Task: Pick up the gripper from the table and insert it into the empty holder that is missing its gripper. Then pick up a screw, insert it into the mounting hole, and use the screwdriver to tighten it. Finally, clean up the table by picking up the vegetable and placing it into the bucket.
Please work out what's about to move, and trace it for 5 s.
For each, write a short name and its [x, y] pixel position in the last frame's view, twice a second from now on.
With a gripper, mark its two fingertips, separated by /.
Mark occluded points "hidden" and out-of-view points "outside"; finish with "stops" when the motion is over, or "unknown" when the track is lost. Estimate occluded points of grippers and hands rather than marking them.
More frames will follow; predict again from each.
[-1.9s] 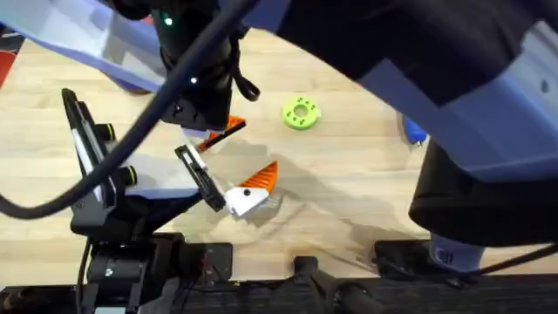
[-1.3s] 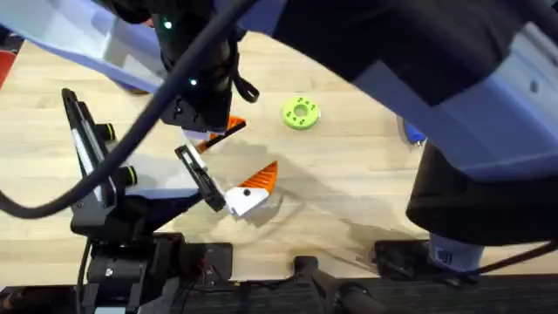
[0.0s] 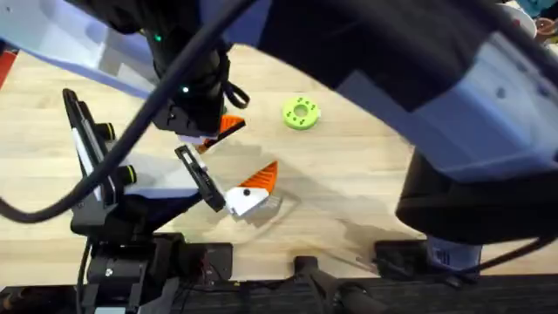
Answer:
small black screw: hidden hidden hidden [205, 131] [205, 131] [205, 131] [205, 131] [205, 131] [204, 130] [209, 138] [217, 150]
left gripper: [245, 123]/[276, 160] [246, 123]/[277, 161] [247, 124]/[278, 161] [247, 124]/[278, 162] [247, 124]/[278, 162] [247, 124]/[278, 162] [247, 124]/[278, 162] [247, 124]/[278, 162] [246, 123]/[277, 161] [250, 128]/[270, 152] [258, 138]/[260, 140]
right gripper: [203, 127]/[208, 130] [202, 125]/[209, 126] [201, 122]/[212, 119] [201, 113]/[212, 106] [225, 111]/[236, 104] [269, 106]/[290, 101] [344, 97]/[389, 98] [405, 90]/[467, 96] stops

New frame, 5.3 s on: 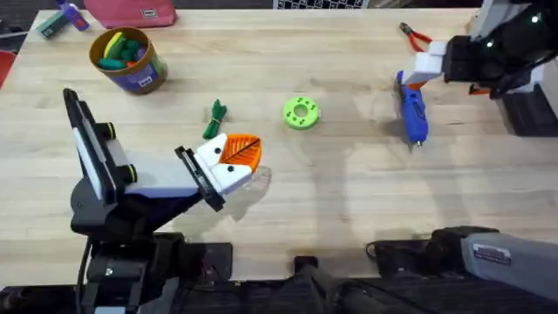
blue electric screwdriver: [412, 108] [412, 108] [412, 108] [412, 108] [411, 108] [412, 104] [414, 68] [381, 19] [300, 11] [247, 13] [238, 27]
right gripper: [409, 89]/[471, 93] [404, 88]/[457, 88] [392, 94]/[438, 92] [385, 100]/[429, 97] [389, 103]/[425, 99] [401, 98]/[424, 96] [403, 55]/[429, 55] [403, 2]/[431, 3] outside outside outside

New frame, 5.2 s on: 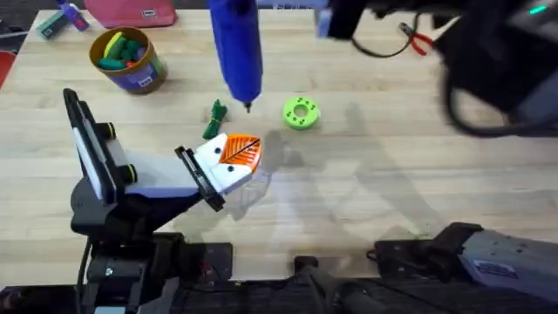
blue electric screwdriver: [235, 33] [216, 45] [188, 61] [173, 68] [173, 69] [173, 70] [174, 72] [174, 73] [173, 76] [167, 67] [162, 22]
right gripper: outside [190, 19]/[201, 5] [169, 65]/[181, 28] [163, 89]/[171, 44] [163, 92]/[172, 47] [163, 92]/[172, 47] [164, 95]/[173, 51] [164, 95]/[172, 51] [162, 97]/[171, 54] [148, 79]/[158, 41] [126, 0]/[144, 0]

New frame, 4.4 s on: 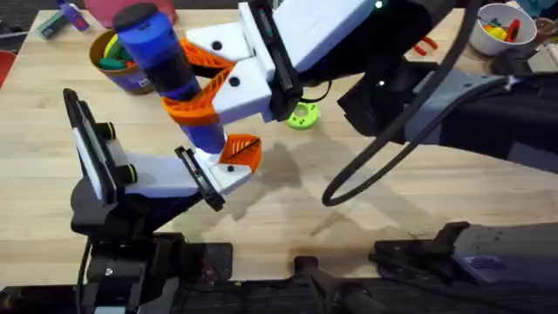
blue electric screwdriver: [173, 77] [155, 29] [258, 36] [341, 59] [368, 88] [376, 93] stops
small black screw: hidden [217, 150] [217, 150] [217, 150] [217, 150] [217, 150] [207, 135] [181, 121] [148, 108] hidden hidden
left gripper: [258, 138]/[260, 140] [258, 138]/[260, 140] [258, 138]/[260, 140] [258, 138]/[260, 140] [258, 138]/[260, 140] [258, 138]/[260, 140] [250, 127]/[272, 155] [223, 108]/[262, 142] [196, 96]/[236, 113] [207, 109]/[221, 113] [186, 112]/[227, 123]
right gripper: [162, 99]/[171, 55] [116, 11]/[132, 0] [230, 26]/[250, 18] [319, 59]/[339, 45] [347, 93]/[362, 76] [349, 104]/[370, 76] [344, 98]/[373, 66] [341, 58]/[369, 35] [347, 59]/[358, 46] [354, 107]/[359, 103] [357, 133]/[361, 130]

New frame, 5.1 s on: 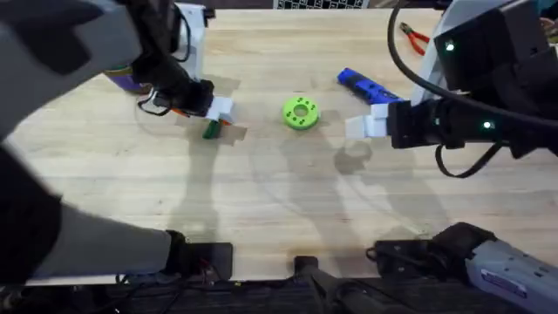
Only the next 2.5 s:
green toy vegetable bundle: [214, 120] [213, 117] [205, 106] [127, 41] [118, 46] [119, 53]
left gripper: [180, 113]/[229, 126] [193, 117]/[228, 126] [200, 106]/[209, 109] [122, 41]/[132, 43] [101, 44]/[131, 46] [82, 51]/[152, 53]

